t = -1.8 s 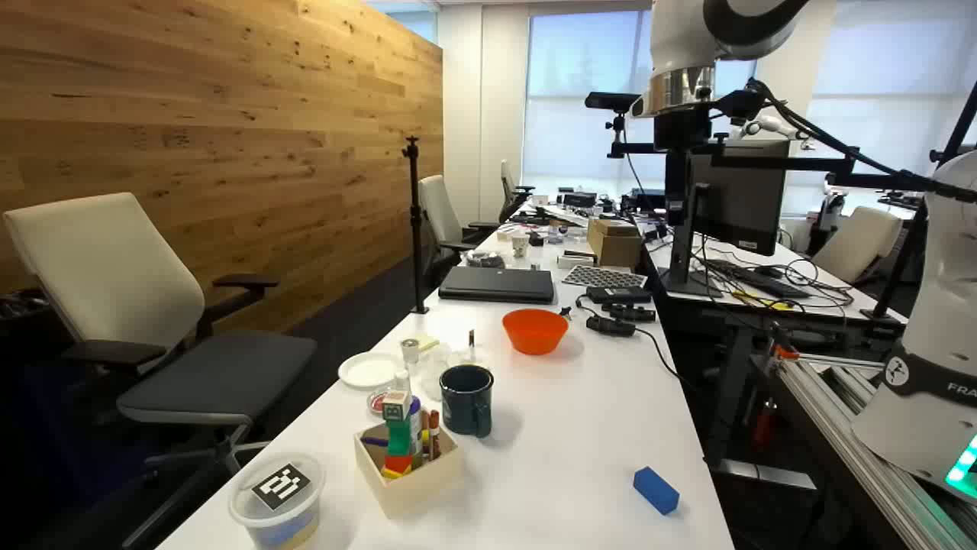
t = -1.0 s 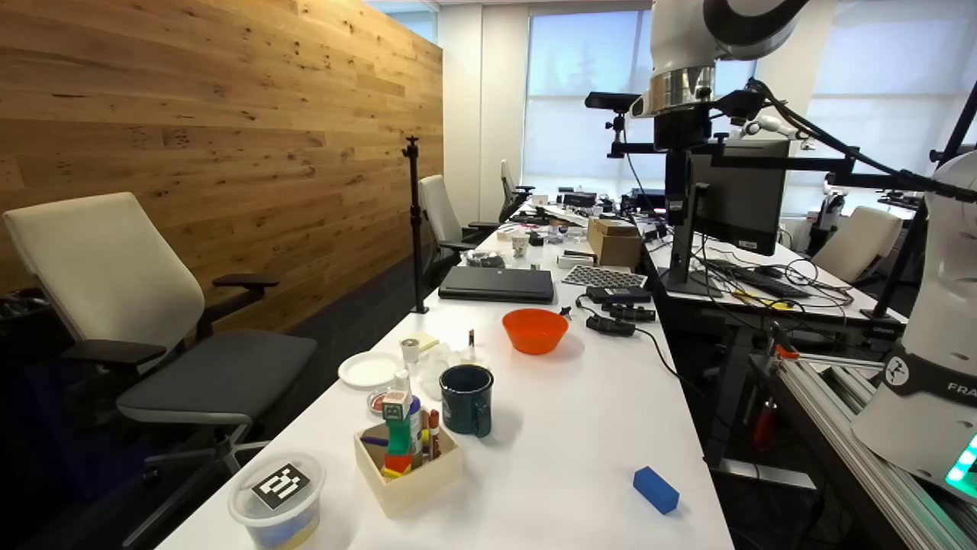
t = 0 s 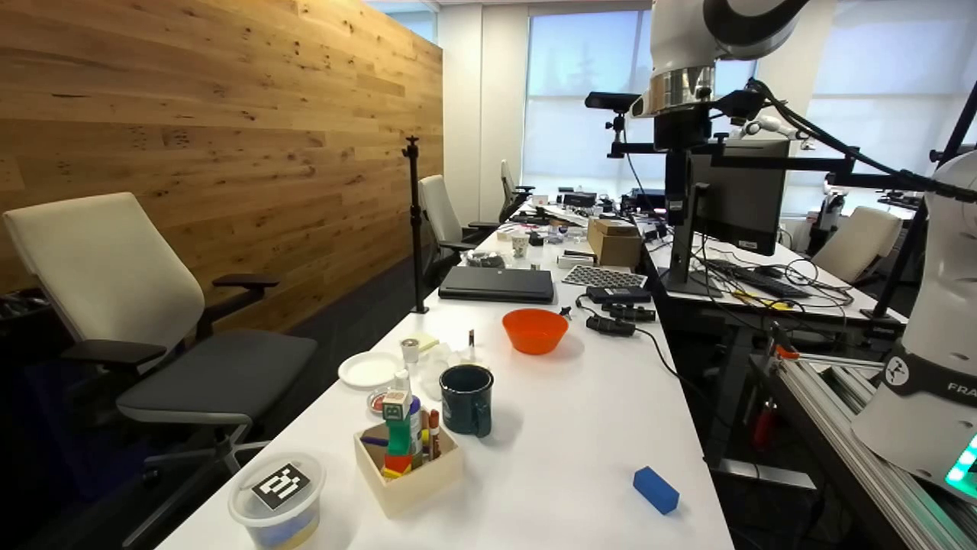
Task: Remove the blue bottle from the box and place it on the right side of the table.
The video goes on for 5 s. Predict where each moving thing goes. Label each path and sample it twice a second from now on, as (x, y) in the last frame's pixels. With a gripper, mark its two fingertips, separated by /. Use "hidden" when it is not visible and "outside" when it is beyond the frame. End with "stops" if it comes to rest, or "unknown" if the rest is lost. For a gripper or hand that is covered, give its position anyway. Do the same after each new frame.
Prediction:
gripper: (680, 219)/(674, 226) (680, 219)/(674, 226) (680, 219)/(674, 226) (680, 219)/(674, 226) (680, 219)/(674, 226) (656, 210)/(653, 216) (615, 194)/(628, 202) (594, 188)/(625, 198) (586, 184)/(627, 194) (562, 163)/(600, 179) (496, 138)/(537, 160)

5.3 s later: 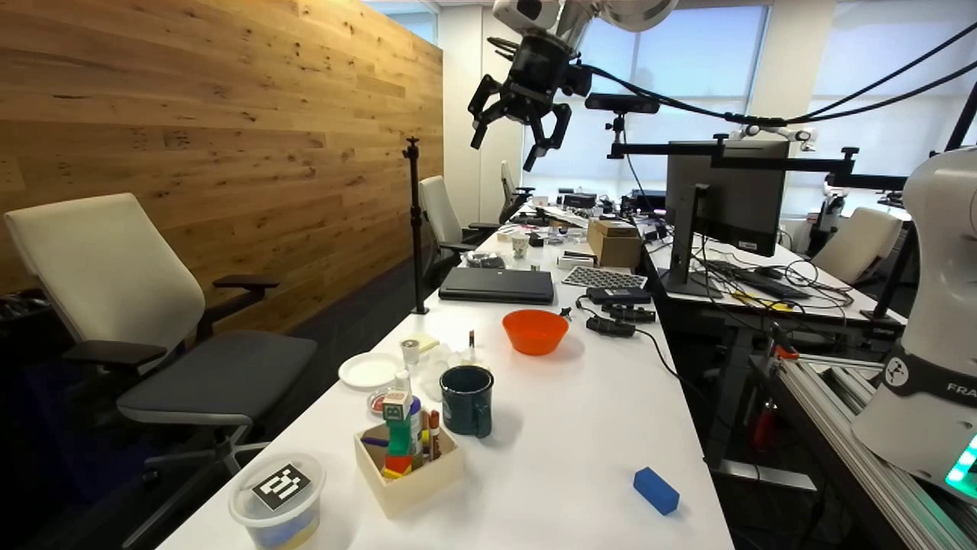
gripper: (477, 149)/(524, 170) (483, 165)/(538, 176) (473, 166)/(525, 175) (445, 188)/(497, 196) (432, 220)/(484, 224) (415, 243)/(468, 246) (414, 251)/(467, 253) (415, 302)/(468, 298) (401, 327)/(453, 320) (397, 328)/(446, 323) (385, 340)/(435, 338)

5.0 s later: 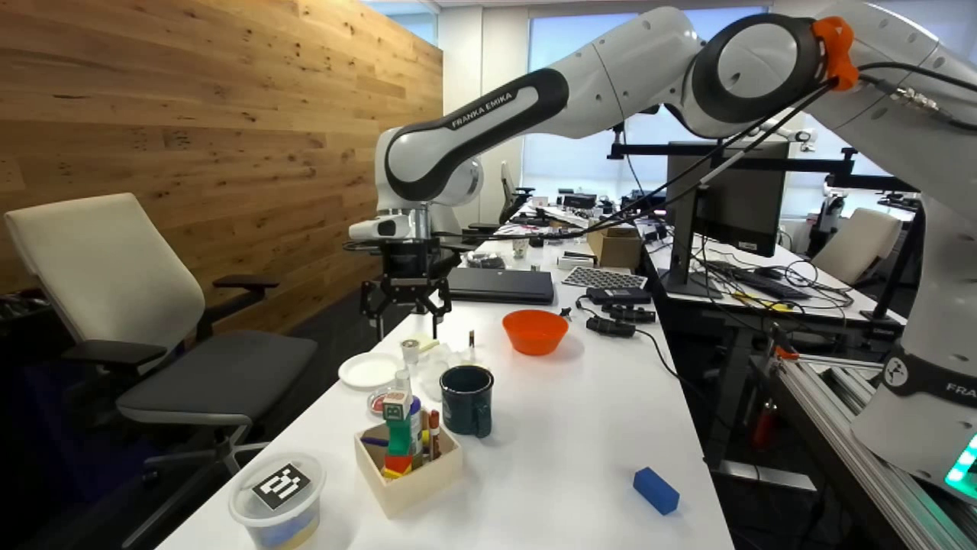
gripper: (385, 340)/(435, 338) (378, 348)/(428, 347) (375, 355)/(427, 354) (388, 372)/(440, 369) (389, 387)/(443, 382) (390, 391)/(444, 386) (390, 390)/(444, 385) (390, 395)/(444, 389) (384, 406)/(439, 400) (376, 409)/(430, 405) (375, 415)/(429, 410)

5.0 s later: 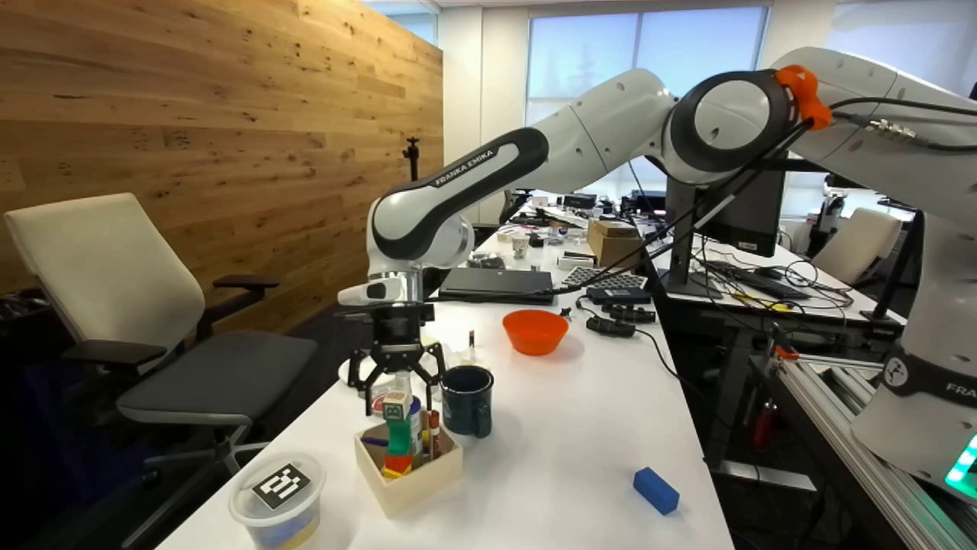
spray bottle with blue label: (408, 423) (406, 423) (405, 423) (405, 423) (405, 420) (405, 418) (402, 411) (397, 399) (391, 387) (389, 366) (388, 340)
gripper: (375, 415)/(429, 410) (378, 419)/(431, 413) (388, 421)/(421, 417) (389, 421)/(421, 417) (391, 414)/(423, 411) (391, 413)/(423, 409) (388, 405)/(419, 402) (383, 389)/(413, 387) (377, 376)/(408, 375) (371, 356)/(401, 357) (370, 321)/(398, 323)

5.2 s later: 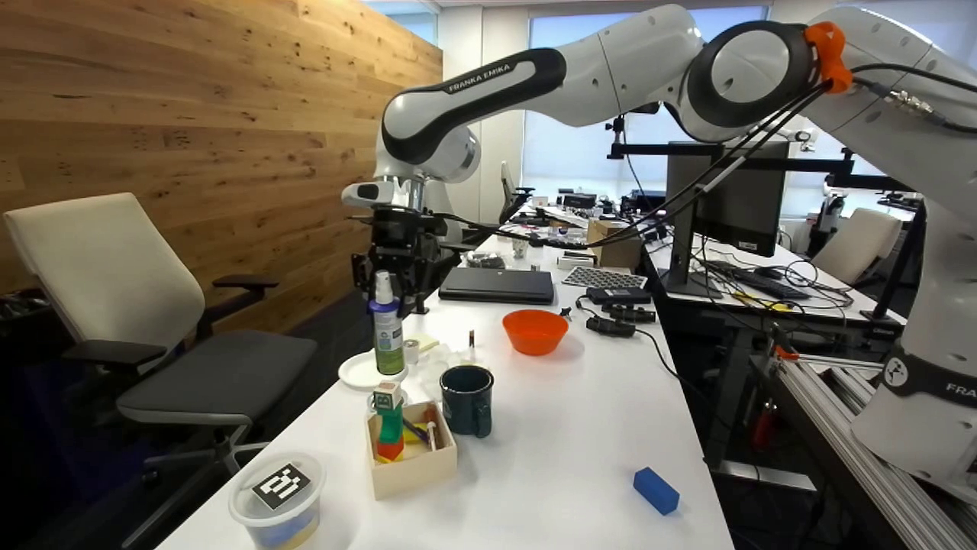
spray bottle with blue label: (388, 330) (391, 322) (399, 325) (411, 327) (426, 330) (441, 332) (457, 336) (472, 341) (486, 350) (491, 356) (489, 361)
gripper: (375, 316)/(402, 319) (380, 307)/(405, 311) (393, 313)/(415, 317) (401, 312)/(421, 317) (418, 318)/(436, 323) (433, 318)/(449, 323) (448, 323)/(463, 328) (466, 331)/(480, 335) (479, 338)/(493, 342) (484, 343)/(498, 347) (482, 347)/(495, 353)

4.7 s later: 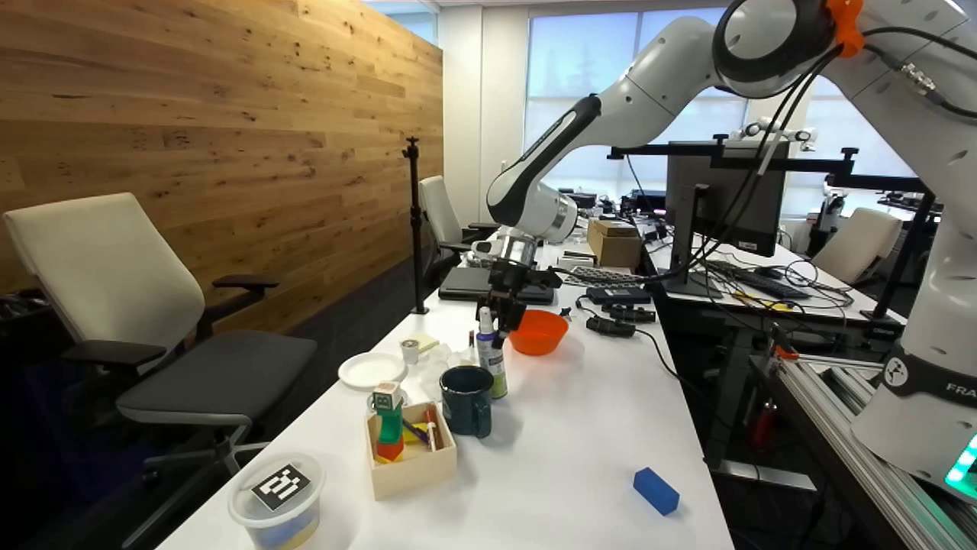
gripper: (484, 345)/(498, 350) (480, 348)/(493, 355) (474, 336)/(494, 346) (446, 284)/(469, 296) (415, 263)/(446, 274) (402, 263)/(429, 272) (397, 268)/(411, 275) (415, 272)/(417, 277) (461, 276)/(466, 284) (467, 274)/(482, 280) (442, 264)/(463, 266)

